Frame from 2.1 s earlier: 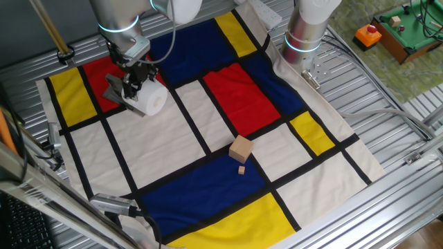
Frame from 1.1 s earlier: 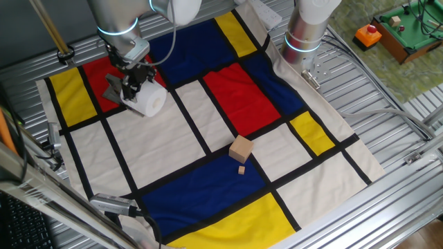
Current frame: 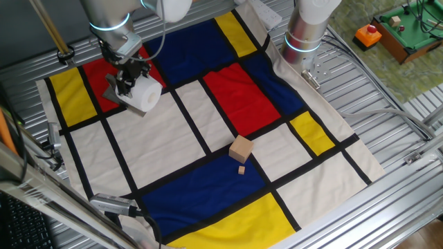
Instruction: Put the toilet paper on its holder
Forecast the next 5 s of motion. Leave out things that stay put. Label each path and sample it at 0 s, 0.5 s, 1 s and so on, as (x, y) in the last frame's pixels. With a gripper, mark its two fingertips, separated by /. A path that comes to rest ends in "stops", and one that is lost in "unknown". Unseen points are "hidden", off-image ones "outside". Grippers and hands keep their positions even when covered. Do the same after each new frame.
white toilet paper roll: (139, 92) (136, 90) (134, 88) (132, 87) (131, 86) (129, 85) (128, 85) (125, 83) stops
gripper: (146, 79)/(131, 96) (142, 78)/(127, 95) (141, 76)/(126, 93) (138, 75)/(124, 93) (136, 74)/(123, 92) (135, 73)/(121, 91) (134, 73)/(121, 90) (132, 71)/(119, 89) stops

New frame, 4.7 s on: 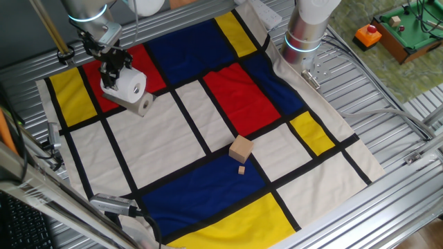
gripper: (130, 72)/(117, 89) (129, 71)/(117, 89) (129, 71)/(117, 88) (128, 71)/(116, 89) (129, 71)/(117, 88) (129, 70)/(116, 89) (129, 69)/(115, 89) (129, 66)/(113, 87) (134, 64)/(113, 82) (145, 68)/(116, 77) (152, 78)/(128, 76)

